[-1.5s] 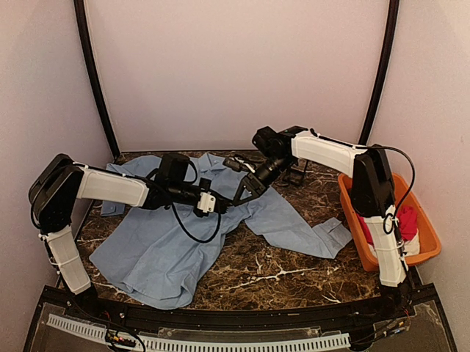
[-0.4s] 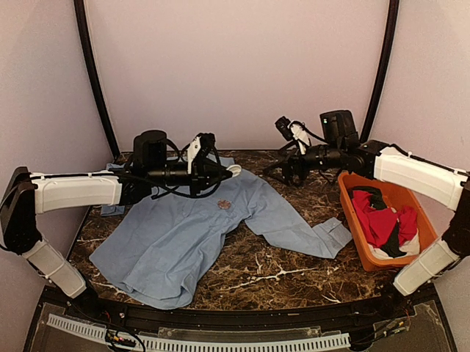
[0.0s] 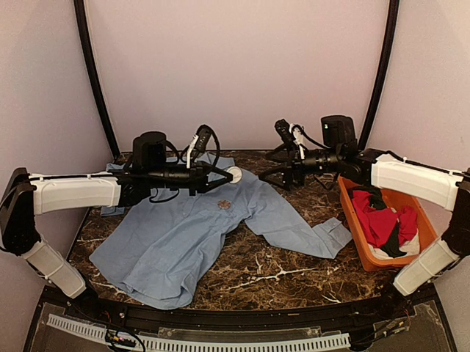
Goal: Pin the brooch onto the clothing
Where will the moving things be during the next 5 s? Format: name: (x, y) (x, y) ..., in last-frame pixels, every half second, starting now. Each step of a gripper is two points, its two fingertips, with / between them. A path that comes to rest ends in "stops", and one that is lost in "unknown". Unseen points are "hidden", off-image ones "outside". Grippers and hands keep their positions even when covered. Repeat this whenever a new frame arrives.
round white brooch: (234, 175) (232, 180) (231, 185) (228, 196) (226, 203) (227, 200) (236, 186) (242, 165) stops
robot's left gripper: (231, 177)/(231, 177) (226, 169)/(226, 169) (227, 177)/(227, 177) (223, 199)/(223, 199) (224, 205)/(224, 205) (224, 201)/(225, 205) (207, 167)/(213, 181) (230, 170)/(230, 177) (233, 170)/(233, 175) stops
robot's right gripper: (260, 177)/(266, 158) (243, 178)/(246, 165) (247, 165)/(247, 151) (239, 198)/(235, 187) (231, 202)/(229, 195) (229, 202)/(228, 201) (241, 184)/(241, 184) (246, 165)/(246, 165) (246, 165)/(246, 164) (243, 171)/(243, 170) (243, 169)/(243, 168)

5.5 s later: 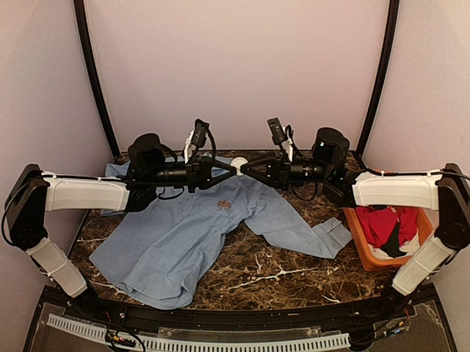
round white brooch: (239, 166) (233, 180) (228, 195) (226, 206) (225, 208) (228, 211) (233, 199) (232, 190) (231, 187) (230, 189) (228, 195)
robot's left gripper: (236, 171)/(236, 171) (228, 183)/(228, 184) (222, 197)/(222, 198) (221, 208)/(221, 209) (221, 209)/(221, 210) (216, 191)/(217, 199) (215, 187)/(214, 198) (223, 185)/(224, 192) (226, 184)/(226, 187) (227, 185)/(227, 185) (227, 188)/(226, 189)
robot's right gripper: (241, 169)/(241, 167) (245, 174)/(243, 166) (240, 205)/(237, 200) (234, 208)/(232, 204) (231, 209)/(231, 209) (235, 214)/(235, 213) (239, 203)/(239, 202) (234, 194)/(234, 193) (235, 190)/(235, 189) (235, 191)/(235, 191) (228, 185)/(228, 182)

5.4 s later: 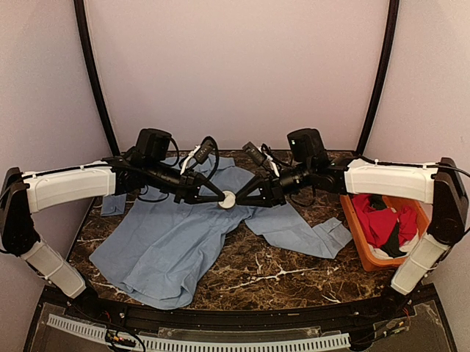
round white brooch: (227, 199) (227, 200) (227, 200) (227, 201) (227, 202) (226, 200) (226, 199) (224, 196) (220, 195) (217, 193) (224, 194)
robot's left gripper: (224, 197)/(224, 198) (223, 198)/(223, 199) (224, 198)/(224, 199) (224, 199)/(224, 199) (224, 200)/(224, 200) (225, 197)/(225, 198) (225, 196)/(225, 196) (223, 195)/(223, 195) (221, 191)/(221, 193) (218, 185)/(220, 192) (199, 163)/(203, 171)
robot's right gripper: (237, 202)/(236, 199) (235, 203)/(234, 200) (233, 201)/(232, 198) (232, 201)/(232, 200) (231, 203)/(231, 203) (230, 201)/(230, 201) (230, 199)/(230, 199) (227, 199)/(227, 199) (224, 196)/(224, 196) (219, 191)/(219, 191) (226, 197)/(226, 197)

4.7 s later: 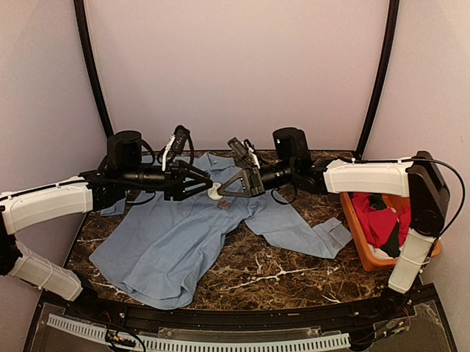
round white brooch: (216, 191) (231, 196) (240, 201) (239, 203) (234, 205) (231, 212) (227, 218) (224, 219) stops
light blue shirt: (200, 224) (200, 224) (200, 224) (200, 224) (200, 224) (202, 224) (205, 227) (208, 230) stops
robot's left gripper: (209, 177)/(212, 184) (190, 171)/(200, 181) (190, 199)/(205, 210) (191, 211)/(201, 219) (194, 222)/(197, 224) (199, 223)/(199, 223) (210, 210)/(210, 210) (215, 214)/(215, 214) stops
robot's right gripper: (220, 192)/(220, 192) (234, 198)/(234, 198) (242, 202)/(243, 202) (244, 203)/(244, 203) (236, 203)/(236, 203) (234, 209)/(235, 209) (230, 221)/(231, 221) (227, 218)/(228, 218) (224, 218)/(224, 218) stops

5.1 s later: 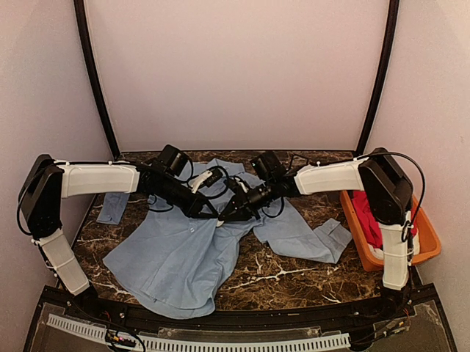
round white brooch: (220, 221) (221, 227) (222, 228) (223, 230) (224, 230) (225, 229) (224, 228) (224, 228) (223, 231) (221, 235) (217, 237)
robot's left gripper: (217, 216)/(217, 216) (217, 216)/(217, 216) (217, 216)/(217, 216) (215, 209)/(219, 212) (210, 221)/(215, 229) (206, 231)/(212, 241) (208, 233)/(217, 244) (210, 239)/(210, 240) (207, 235)/(208, 235) (209, 233)/(210, 233) (210, 232)/(211, 233)
robot's right gripper: (220, 219)/(220, 220) (221, 225)/(222, 226) (222, 227)/(223, 227) (225, 228)/(225, 229) (226, 227)/(227, 227) (227, 226)/(227, 226) (226, 225)/(227, 226) (226, 225)/(227, 225) (227, 230)/(228, 230) (223, 232)/(224, 232) (218, 237)/(219, 237)

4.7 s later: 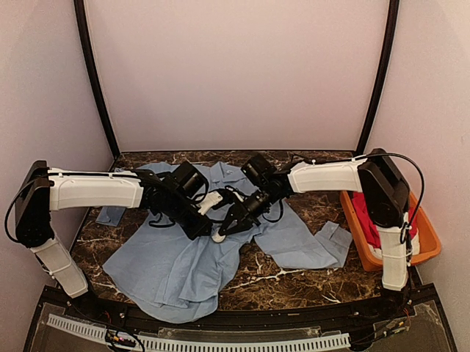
light blue shirt: (209, 235) (210, 235) (211, 241) stops
robot's left gripper: (210, 232)/(210, 233) (209, 232)/(210, 233) (207, 228)/(213, 236) (202, 222)/(214, 236) (193, 207)/(209, 227) (192, 214)/(207, 235) (196, 214)/(207, 229) (203, 220)/(212, 232) stops

